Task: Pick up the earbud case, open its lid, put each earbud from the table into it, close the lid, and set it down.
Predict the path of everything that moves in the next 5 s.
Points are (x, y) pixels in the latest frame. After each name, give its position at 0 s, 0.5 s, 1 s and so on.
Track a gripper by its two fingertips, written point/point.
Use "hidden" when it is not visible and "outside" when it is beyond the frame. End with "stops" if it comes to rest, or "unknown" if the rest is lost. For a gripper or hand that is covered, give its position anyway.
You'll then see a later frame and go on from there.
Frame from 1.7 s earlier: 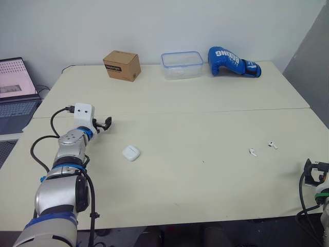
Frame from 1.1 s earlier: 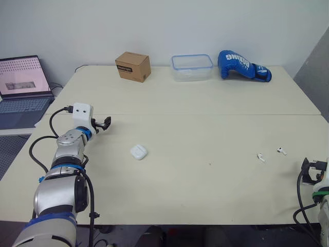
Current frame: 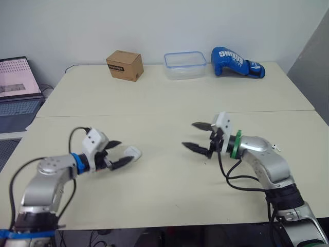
white earbud case: (133, 153) (133, 153) (149, 135) (180, 111) (190, 113) (195, 112) (198, 112) (196, 117) (195, 122) stops
left gripper: (134, 157)/(122, 143) (139, 156)/(126, 144) (157, 140)/(148, 126) (184, 121)/(184, 100) (190, 126)/(193, 102) (194, 127)/(194, 100) (195, 127)/(195, 101) (196, 128)/(196, 107) (196, 128)/(197, 112) (196, 124)/(195, 114) (195, 125)/(193, 116)
right gripper: (182, 143)/(192, 124) (179, 150)/(187, 129) (181, 139)/(189, 121) (180, 119)/(195, 108) (176, 121)/(191, 111) (185, 118)/(197, 112) (191, 118)/(200, 114) (192, 123)/(200, 116) (192, 127)/(200, 118) (200, 129)/(211, 114) (202, 129)/(216, 112)

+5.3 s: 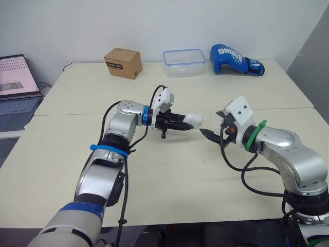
white earbud case: (193, 121) (191, 127) (192, 125) (193, 124) (191, 98) (185, 98) (184, 98) (183, 100) (181, 106) (181, 109) (181, 109)
white earbud: hidden (255, 152) hidden (254, 152) hidden (257, 153) (259, 155) (276, 169) (310, 191) hidden (306, 199)
left gripper: (194, 127)/(191, 118) (192, 133)/(190, 123) (193, 131)/(191, 122) (193, 133)/(191, 123) (194, 105)/(188, 99) (189, 105)/(182, 99) (189, 106)/(182, 100) (188, 107)/(181, 102) (185, 112)/(179, 107) (186, 115)/(180, 110) (185, 115)/(179, 111)
right gripper: (199, 129)/(215, 113) (202, 111)/(220, 100) (193, 133)/(209, 117) (205, 106)/(223, 98) (226, 140)/(243, 130) (243, 158)/(258, 151) (250, 158)/(259, 154) (275, 174)/(279, 168) (311, 199)/(310, 190) (311, 201)/(310, 189) (308, 206)/(307, 192)

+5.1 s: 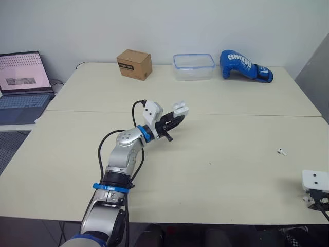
right gripper: (308, 207)/(306, 192) (301, 202)/(301, 189) (302, 201)/(301, 187) (309, 201)/(309, 187) (315, 202)/(315, 189) (318, 206)/(316, 192) (309, 194)/(309, 181) (312, 195)/(312, 182) (312, 204)/(311, 190) (307, 203)/(306, 189) (309, 195)/(309, 181)

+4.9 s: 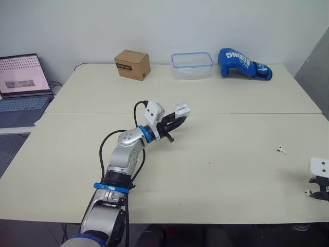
white earbud case: (182, 110) (182, 110) (182, 111) (182, 112) (182, 113) (182, 113) (182, 113) (194, 115) (205, 105) (209, 102) (210, 103)
white earbud: (309, 193) (313, 194) (312, 192) hidden hidden hidden hidden (242, 108) (217, 100) (207, 99) (207, 101)
left gripper: (187, 117)/(180, 112) (187, 117)/(180, 112) (187, 118)/(180, 113) (187, 119)/(180, 114) (187, 119)/(180, 115) (187, 119)/(180, 115) (187, 119)/(180, 115) (199, 121)/(193, 116) (208, 112)/(202, 106) (212, 109)/(207, 103) (213, 111)/(207, 105)
right gripper: (309, 196)/(309, 182) (309, 195)/(310, 181) (308, 197)/(310, 186) (305, 195)/(310, 189) (304, 195)/(309, 190) (306, 195)/(310, 190) (298, 188)/(303, 184) (238, 111)/(244, 107) (213, 101)/(219, 98) (203, 98)/(213, 96) (204, 99)/(217, 98)

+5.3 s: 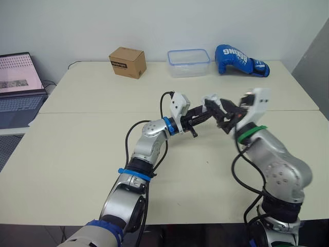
white earbud case: (210, 104) (197, 109) (193, 110) (192, 110) (191, 111) (191, 111) (191, 111) (197, 112) (203, 112) (207, 110) (207, 112)
white earbud: (208, 103) (194, 109) (190, 110) (189, 110) (189, 111) (188, 111) (188, 111) (194, 113) (201, 112) (204, 110) (204, 112)
white earbud: hidden (276, 145) (276, 146) (278, 147) (289, 167) (300, 189) (303, 195) (264, 153) (230, 114) (218, 101) (213, 107)
left gripper: (214, 112)/(208, 105) (200, 116)/(195, 111) (197, 117)/(191, 111) (196, 117)/(190, 111) (195, 118)/(189, 112) (195, 118)/(189, 113) (195, 118)/(189, 113) (201, 120)/(195, 114) (207, 120)/(201, 113) (211, 118)/(205, 111) (212, 120)/(206, 113)
right gripper: (204, 100)/(220, 99) (250, 134)/(264, 128) (270, 148)/(283, 140) (271, 147)/(279, 142) (284, 170)/(288, 165) (296, 194)/(299, 187) (298, 200)/(301, 193) (260, 156)/(263, 151) (226, 115)/(232, 111) (214, 99)/(221, 96) (210, 104)/(216, 101)

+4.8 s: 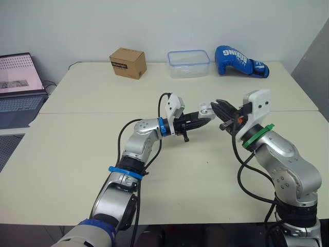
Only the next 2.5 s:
white earbud case: (207, 111) (208, 114) (210, 122) (212, 133) (213, 137) (212, 137)
white earbud: (204, 111) (205, 114) (207, 122) (209, 132) hidden hidden
white earbud: (213, 105) (213, 109) (215, 120) (218, 133) hidden hidden
left gripper: (211, 119)/(205, 112) (213, 121)/(206, 115) (213, 131)/(208, 123) (214, 143)/(209, 133) (214, 146)/(210, 136) (213, 144)/(210, 135)
right gripper: (210, 103)/(216, 100) (211, 107)/(216, 103) (220, 113)/(224, 110) (231, 120)/(235, 118) (234, 126)/(238, 123) (231, 132)/(236, 126)

